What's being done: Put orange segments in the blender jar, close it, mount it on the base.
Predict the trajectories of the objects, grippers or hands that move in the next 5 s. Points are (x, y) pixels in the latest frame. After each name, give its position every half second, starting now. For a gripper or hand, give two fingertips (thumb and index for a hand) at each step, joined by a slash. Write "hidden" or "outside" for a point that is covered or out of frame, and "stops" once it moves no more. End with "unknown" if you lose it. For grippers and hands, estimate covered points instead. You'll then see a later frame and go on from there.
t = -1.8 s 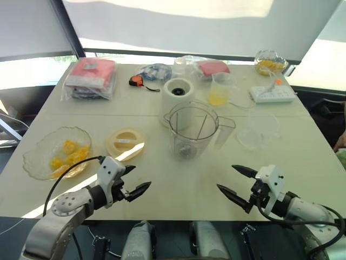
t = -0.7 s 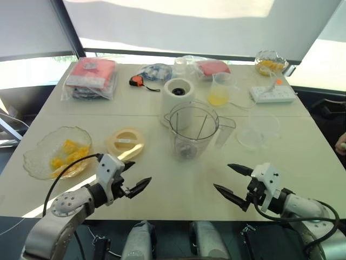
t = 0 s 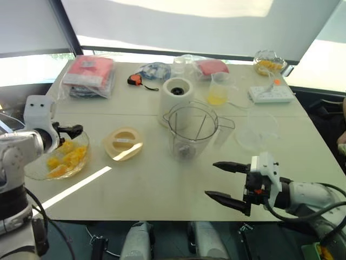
orange segment: (69, 147) (69, 147) (69, 147) (68, 147) (62, 139) (80, 102) (158, 50) (179, 106) (196, 152) stops
clear plastic measuring cup: (259, 131) (259, 131) (259, 131) (259, 131) (259, 131) (262, 133) (268, 136) (263, 133) (259, 131) stops
beige blender lid: (125, 144) (125, 144) (125, 144) (125, 144) (125, 144) (128, 143) (133, 142) (129, 143) (125, 144) stops
clear blender jar: (195, 132) (195, 132) (195, 132) (195, 132) (195, 132) (198, 132) (204, 133) (199, 132) (195, 132) stops
left gripper: (69, 129)/(82, 128) (60, 142)/(73, 141) (62, 143)/(77, 143) (64, 145)/(72, 148) (59, 137)/(65, 142) (78, 99)/(83, 104) (160, 43)/(163, 49) (184, 79)/(186, 92) (201, 96)/(204, 115) (179, 82)/(187, 102) (161, 117)/(167, 139)
right gripper: (212, 164)/(204, 191) (212, 165)/(203, 191) (212, 162)/(202, 187) (212, 159)/(201, 184) (212, 158)/(202, 183) (228, 153)/(215, 174) (255, 149)/(237, 163) (254, 150)/(233, 161) (262, 152)/(237, 160) (291, 153)/(264, 153) (295, 143)/(271, 141)
human hand: (337, 142)/(342, 146) (332, 142)/(343, 151) (329, 139)/(341, 150) (328, 138)/(339, 150) (328, 139)/(340, 150) (332, 142)/(342, 151) (340, 148)/(345, 153) (335, 144)/(344, 153) (331, 139)/(342, 151) (330, 137)/(340, 149) (329, 137)/(340, 148)

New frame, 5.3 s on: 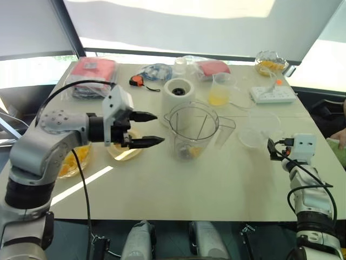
clear plastic measuring cup: (259, 131) (260, 129) (259, 128) (261, 128) (264, 102) (256, 77) (231, 83) (216, 90) (212, 91) (217, 81) (228, 67)
left gripper: (158, 118)/(165, 139) (156, 122)/(164, 144) (153, 131)/(160, 152) (151, 134)/(158, 155) (147, 129)/(153, 149) (141, 121)/(148, 141) (139, 116)/(147, 136) (140, 116)/(148, 136) stops
right gripper: (292, 139)/(269, 138) (288, 136)/(270, 136) (280, 133)/(270, 133) (278, 133)/(273, 133) (286, 99)/(281, 101) (282, 61)/(277, 65) (254, 58)/(249, 61) (236, 60)/(232, 65) (227, 59)/(226, 65) (236, 53)/(235, 59) (256, 46)/(253, 52)

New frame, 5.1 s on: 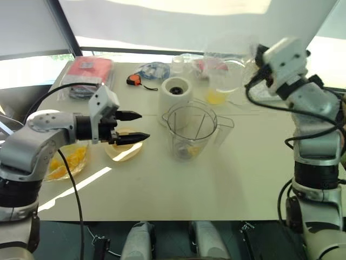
clear plastic measuring cup: (230, 64) (254, 74) (263, 100) (271, 127) (271, 129) (275, 132) (279, 135) (281, 136) (282, 137) stops
beige blender lid: (123, 145) (122, 146) (121, 146) (119, 147) (119, 147) (123, 145) (127, 142) (129, 132) (131, 115) (133, 97) (171, 84)
clear blender jar: (192, 132) (191, 131) (189, 131) (188, 131) (188, 131) (192, 131) (198, 132) (200, 132) (201, 132) stops
left gripper: (142, 116)/(150, 135) (145, 119)/(153, 138) (147, 120)/(155, 140) (148, 121)/(156, 141) (147, 121)/(155, 140) (138, 126)/(144, 142) (127, 133)/(130, 144) (128, 126)/(131, 134) (130, 109)/(132, 116) (132, 92)/(134, 97) (172, 79)/(171, 87)
right gripper: (260, 45)/(256, 51) (279, 72)/(274, 75) (282, 101)/(276, 103) (284, 131)/(279, 131) (295, 140)/(271, 139) (283, 161)/(261, 164) (269, 186)/(248, 193) (262, 183)/(241, 192) (258, 176)/(238, 184) (254, 170)/(235, 177) (257, 162)/(236, 168)
human hand: outside outside outside (324, 132)/(336, 142) (324, 132)/(336, 142) (330, 140)/(338, 150) (336, 150)/(341, 159) (338, 153)/(342, 162) (339, 154)/(344, 162) (341, 155)/(345, 163) outside

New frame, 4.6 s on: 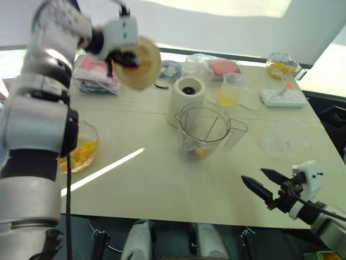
orange segment: (200, 152) (200, 152) (200, 152) (200, 152) (196, 153) (196, 154) (197, 156) (198, 158) (198, 161) (199, 160) (199, 158)
beige blender lid: (137, 63) (180, 90) (205, 111) (200, 119) (191, 124) (191, 125) (194, 127) (196, 129) (196, 132) (197, 131) (198, 129)
clear blender jar: (203, 133) (203, 133) (202, 133) (200, 133) (192, 134) (192, 136) (195, 137) (196, 139) (196, 142) (197, 142) (199, 139)
left gripper: (137, 58)/(138, 66) (181, 84)/(179, 92) (207, 104)/(203, 113) (202, 112)/(198, 120) (194, 117)/(189, 125) (194, 118)/(189, 127) (196, 120)/(192, 128) (198, 122)/(195, 130) (197, 125)/(195, 133) (200, 124)/(200, 136) (209, 80)/(214, 95)
right gripper: (260, 168)/(241, 175) (256, 160)/(234, 166) (251, 156)/(228, 161) (248, 156)/(224, 159) (232, 146)/(209, 150) (227, 141)/(210, 144) (227, 138)/(216, 140) (225, 139)/(219, 140) (224, 141)/(218, 141) (224, 140)/(219, 140) (226, 138)/(220, 139)
human hand: outside outside (340, 148)/(344, 156) (337, 133)/(344, 135) (333, 143)/(337, 151) outside outside (340, 152)/(345, 154) (339, 156)/(344, 161) (340, 160)/(344, 167) outside

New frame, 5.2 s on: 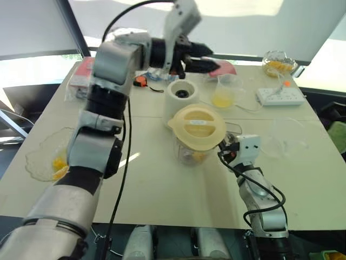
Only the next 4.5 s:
orange segment: (199, 157) (221, 155) (255, 86) (202, 75) (195, 78) (191, 82) (192, 85) stops
clear plastic measuring cup: (282, 138) (292, 139) (281, 135) hidden hidden hidden hidden hidden (282, 135) (282, 135)
beige blender lid: (198, 127) (224, 123) (276, 22) (203, 12) (193, 20) (188, 27) (187, 33) stops
clear blender jar: (199, 138) (223, 136) (264, 60) (198, 51) (191, 56) (187, 60) (186, 64) stops
left gripper: (214, 53)/(221, 67) (154, 104)/(162, 115) (152, 108)/(163, 119) (144, 106)/(156, 115) (142, 106)/(155, 114) (144, 106)/(156, 114) (145, 107)/(158, 114) (147, 105)/(159, 113) (149, 105)/(162, 113) (151, 110)/(163, 118)
right gripper: (227, 137)/(221, 139) (252, 138)/(246, 140) (296, 53)/(291, 56) (229, 40)/(224, 43) (219, 44)/(214, 47) (213, 48)/(209, 52) (212, 53)/(208, 56) (211, 56)/(207, 58) (217, 63)/(207, 66) (224, 69)/(205, 74)
human hand: outside outside outside outside outside (331, 135)/(338, 134) outside outside (338, 146)/(343, 149) (333, 134)/(341, 134)

